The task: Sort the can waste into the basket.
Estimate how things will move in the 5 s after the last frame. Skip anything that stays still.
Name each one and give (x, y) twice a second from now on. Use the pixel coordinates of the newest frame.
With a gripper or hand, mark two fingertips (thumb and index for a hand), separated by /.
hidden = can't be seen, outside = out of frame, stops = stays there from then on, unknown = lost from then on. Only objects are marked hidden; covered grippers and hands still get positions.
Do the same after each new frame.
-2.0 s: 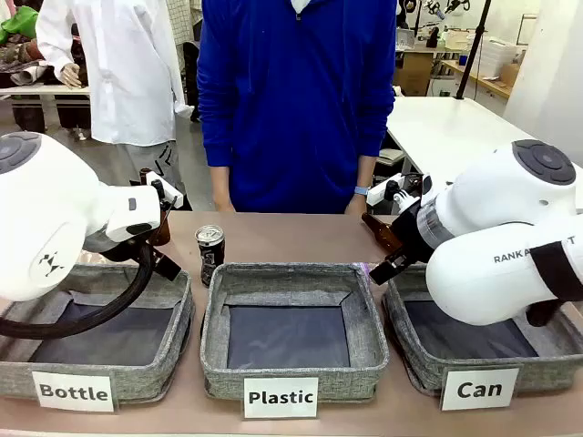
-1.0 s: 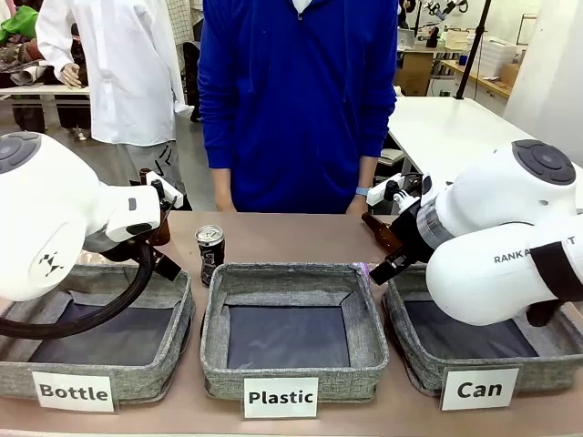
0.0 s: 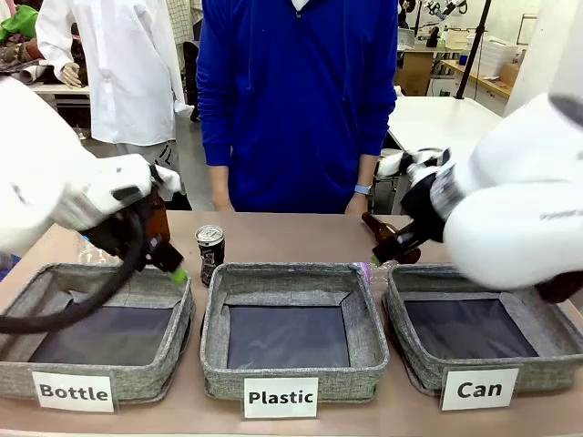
brown glass bottle: (393, 239) (393, 239) (393, 239) (393, 239) (380, 226) (363, 209) (334, 190) (278, 176) (196, 210) (124, 289) (120, 319)
hand on the left: (234, 215)/(228, 229) (236, 215)/(229, 229) (237, 215)/(230, 229) (236, 215)/(230, 229) (243, 213)/(235, 226) (251, 211)/(242, 223) (272, 192)/(260, 208) (288, 160)/(268, 185) (212, 194)/(173, 215) (155, 262)/(103, 279) (156, 256)/(110, 277)
hand on the right: (345, 215)/(350, 229) (344, 215)/(350, 229) (345, 215)/(350, 229) (334, 208)/(340, 217) (338, 199)/(337, 210) (347, 190)/(335, 204) (337, 178)/(323, 195) (312, 172)/(307, 188) (328, 211)/(336, 213) (352, 215)/(358, 227) (351, 216)/(357, 228)
robot's left gripper: (179, 278)/(145, 266) (69, 201)/(47, 219) outside outside outside outside (140, 228)/(112, 236) (150, 232)/(121, 238) (133, 191)/(114, 196) outside outside
robot's right gripper: (411, 245)/(375, 260) (496, 234)/(471, 223) outside outside outside stops

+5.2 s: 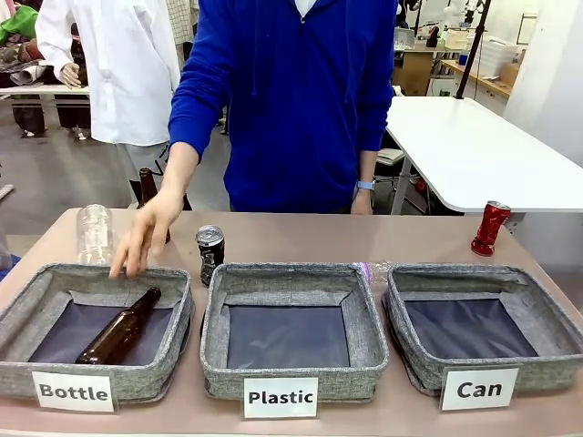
brown glass bottle: (118, 330) (109, 329) (93, 327) (94, 328) (94, 328) (93, 327) (92, 327) (90, 326) (88, 325) (85, 324) (83, 323)
plastic water bottle with pink label: (371, 276) (371, 276) (371, 276) (371, 276) (371, 276) (371, 276) (365, 268) (352, 247) (338, 227) (326, 208) (320, 204)
hand on the left: (157, 253)/(113, 276) (244, 175)/(245, 182) (211, 212)/(203, 227) (193, 213)/(186, 228) (197, 213)/(189, 228) (230, 214)/(222, 228) (247, 214)/(240, 228) (242, 214)/(235, 228) (236, 214)/(230, 229) stops
hand on the right: (351, 216)/(356, 229) (343, 216)/(349, 230) (327, 215)/(333, 228) (312, 213)/(318, 226) (314, 214)/(320, 227) (334, 205)/(338, 214) (343, 201)/(346, 210) (338, 204)/(337, 217) (334, 208)/(329, 224) (333, 208)/(319, 224) (343, 210)/(317, 226)
robot's left gripper: outside (84, 216)/(76, 224) (172, 233)/(164, 227) (176, 230)/(166, 225) (174, 243)/(174, 230) (175, 260)/(187, 239) (184, 259)/(194, 238) (194, 262)/(205, 240) (209, 269)/(221, 246) (222, 265)/(223, 264) (220, 266)/(223, 261)

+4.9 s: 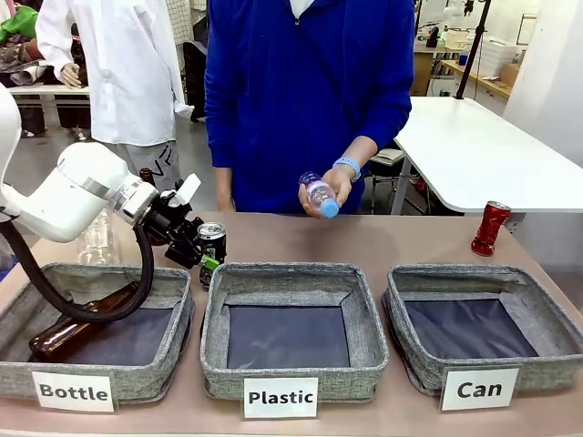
black drink can: (212, 254) (187, 246) (97, 247) (45, 268) (77, 254) (108, 241) (218, 231) (304, 251) (390, 272) (476, 293) (487, 314)
brown glass bottle: (83, 323) (82, 327) (81, 344) (82, 347) (81, 344) (80, 340) stops
plastic water bottle with pink label: (319, 194) (312, 259) (268, 352) (265, 344) (266, 346) stops
gray fabric basket labeled Bottle: (89, 331) (89, 334) (86, 346) stops
hand on the left: (235, 211)/(229, 226) (235, 209)/(228, 223) (233, 209)/(227, 222) (229, 211)/(224, 223) (222, 212)/(217, 225) (216, 213)/(210, 227) (213, 213)/(207, 228) outside outside outside outside
hand on the right: (338, 204)/(310, 214) (362, 229)/(337, 263) (369, 227)/(335, 267) (367, 217)/(332, 244) (351, 216)/(332, 238) (334, 215)/(333, 231) (329, 216)/(335, 231) (335, 216)/(341, 231) (341, 216)/(347, 232) (348, 217)/(353, 233) (349, 217)/(354, 233)
robot's left gripper: (222, 264)/(223, 264) (204, 257)/(211, 246) (101, 266)/(120, 246) (49, 302)/(72, 274) (48, 300)/(72, 272) (79, 281)/(99, 255) (293, 251)/(306, 227) (462, 306)/(471, 283) (472, 300)/(477, 282) (488, 316)/(494, 285) (494, 311)/(500, 274)

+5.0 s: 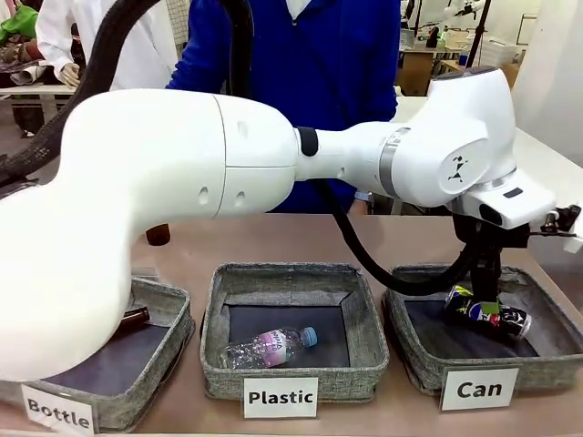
black drink can: (487, 314) (474, 337) stops
large clear plastic bottle: hidden (88, 175) hidden (277, 145) (297, 211) (290, 292) (286, 325) (287, 330) stops
hand on the left: outside (118, 187)/(82, 158) outside (268, 140)/(263, 169) (278, 196)/(279, 224) (288, 233)/(283, 250) (285, 222)/(279, 235) (269, 199)/(268, 212) (226, 211)/(218, 224) (210, 212)/(203, 227) (202, 211)/(195, 226)
hand on the right: (349, 217)/(354, 233) (347, 218)/(353, 234) (349, 218)/(354, 235) (349, 218)/(354, 234) (350, 217)/(355, 232) (351, 216)/(355, 231) (346, 216)/(351, 231) (338, 217)/(343, 231) (325, 216)/(331, 230) stops
robot's left gripper: (494, 311)/(500, 274) (452, 272)/(451, 238) (298, 216)/(295, 183) (72, 206)/(68, 192) outside stops
robot's right gripper: outside outside outside outside outside outside outside outside outside/(571, 168) outside/(557, 183) outside/(573, 196)

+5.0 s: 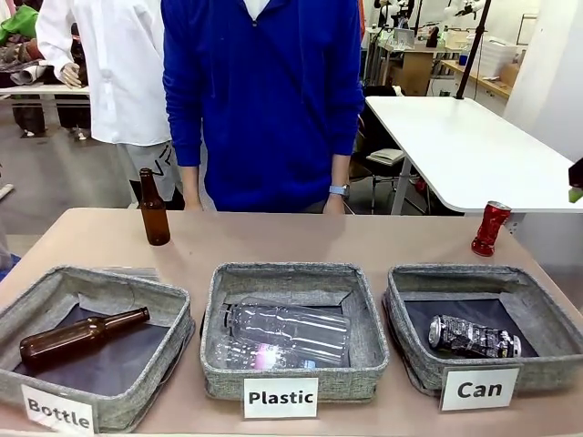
brown glass bottle: (153, 209) (153, 209) (153, 209) (178, 202) (211, 183) (176, 201) (143, 292) (131, 340) (131, 354) (124, 347) (127, 348)
hand on the left: (202, 211)/(195, 226) (137, 200)/(121, 202) (169, 204)/(128, 216) (183, 205)/(170, 203) (190, 173)/(230, 194) (156, 185)/(177, 229) (150, 289)/(117, 302) (156, 315)/(102, 325) (182, 275)/(135, 296) (232, 204)/(222, 209) (209, 213)/(202, 227)
hand on the right: (323, 215)/(329, 229) (325, 216)/(331, 230) (333, 216)/(339, 230) (340, 217)/(345, 232) (342, 217)/(347, 232) (343, 217)/(348, 231) (343, 213)/(349, 225) (342, 212)/(348, 225) (339, 214)/(345, 227) (330, 216)/(336, 230) (322, 216)/(327, 230)
robot's right gripper: outside/(573, 196) outside/(555, 213) (574, 213)/(543, 218) (568, 212)/(538, 216) (542, 225)/(523, 235) (523, 232)/(508, 239) (517, 232)/(503, 236) (517, 232)/(502, 235) (516, 231)/(501, 235) (513, 230)/(498, 234) (507, 231)/(492, 234)

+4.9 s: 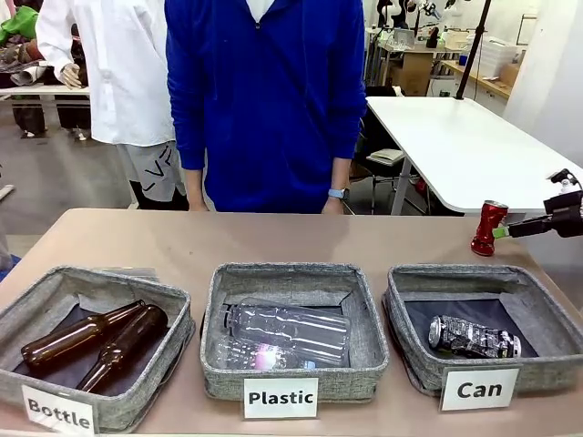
dented red can: (488, 229) (487, 228) (489, 229) (489, 229) (490, 228) (502, 222) (531, 207) (534, 244) (522, 266) (487, 301) (468, 307)
hand on the left: (208, 213)/(200, 227) (213, 214)/(206, 229) (207, 214)/(200, 229) (209, 216)/(202, 230) (213, 216)/(206, 230) (231, 215)/(223, 229) (240, 213)/(233, 227) stops
hand on the right: (322, 216)/(327, 230) (322, 215)/(327, 229) (325, 218)/(331, 232) (329, 216)/(334, 231) (335, 218)/(341, 233) (349, 218)/(354, 233) (358, 219)/(363, 235) stops
robot's right gripper: (509, 231)/(494, 234) (504, 232)/(490, 235) (497, 229)/(484, 232) (489, 228)/(478, 231) (482, 224)/(475, 225) (480, 217)/(478, 217) (496, 206)/(496, 206) (508, 274)/(508, 274) (492, 273)/(507, 302) (490, 262)/(510, 297) (489, 258)/(510, 292)

